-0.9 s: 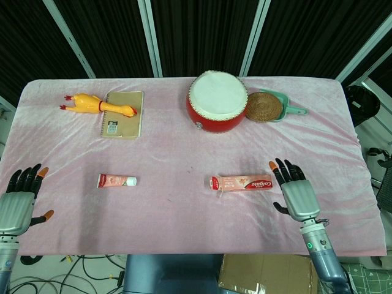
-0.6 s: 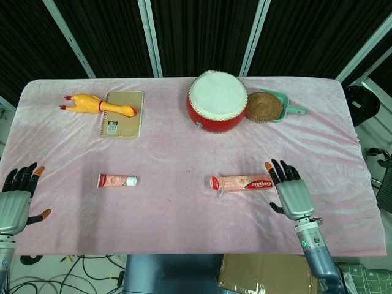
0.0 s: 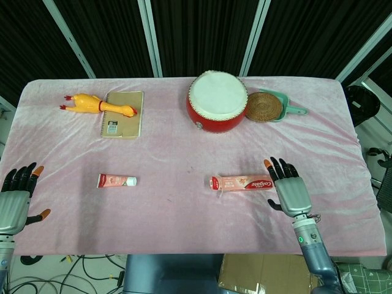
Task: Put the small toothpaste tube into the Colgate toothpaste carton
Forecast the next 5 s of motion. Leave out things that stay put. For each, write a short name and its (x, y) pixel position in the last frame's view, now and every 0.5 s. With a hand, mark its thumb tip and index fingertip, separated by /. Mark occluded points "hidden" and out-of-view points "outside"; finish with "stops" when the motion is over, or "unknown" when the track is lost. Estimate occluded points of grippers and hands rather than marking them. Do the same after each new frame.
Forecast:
pink Colgate toothpaste carton: (241, 183) (241, 183) (241, 183) (241, 183) (242, 183) (238, 182) (240, 174) stops
left robot hand: (50, 210)/(43, 167) (50, 208)/(43, 165) (51, 208)/(45, 165) (52, 207)/(46, 164) (52, 206)/(46, 163) (58, 206)/(53, 164) (72, 192)/(73, 161) (94, 189)/(99, 166) (111, 190)/(117, 172) (116, 187)/(121, 173) (112, 185)/(116, 172)
right robot hand: (269, 200)/(265, 160) (269, 195)/(265, 159) (265, 192)/(260, 163) (258, 192)/(254, 170) (255, 189)/(252, 171) (252, 189)/(249, 171) (254, 182)/(252, 164) stops

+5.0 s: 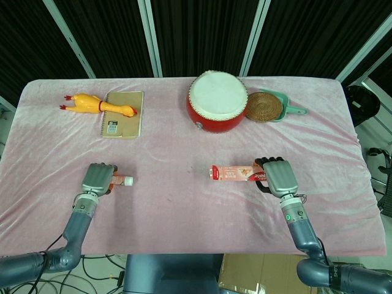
small pink toothpaste tube: (113, 180) (127, 166) (163, 148) (175, 144) (185, 143) (195, 146) (207, 149) hidden hidden hidden hidden
pink Colgate toothpaste carton: (243, 173) (242, 172) (232, 163) (231, 162) (229, 162) (229, 162) (231, 157) (241, 144) (249, 152) (251, 168) (249, 177)
left robot hand: (112, 185)/(116, 172) (126, 172)/(132, 159) (160, 155)/(170, 143) (173, 151)/(183, 139) (184, 150)/(193, 138) (194, 153)/(202, 141) (209, 155)/(209, 134) (230, 162)/(251, 139) (190, 169)/(219, 139) (128, 183)/(143, 144) (90, 195)/(96, 154)
right robot hand: (257, 181)/(254, 164) (256, 181)/(254, 163) (246, 175)/(247, 154) (244, 175)/(245, 154) (242, 175)/(244, 155) (241, 175)/(242, 155) (237, 172)/(240, 152) (244, 167)/(253, 143) (252, 169)/(259, 149) (259, 181)/(263, 163) (258, 191)/(262, 170)

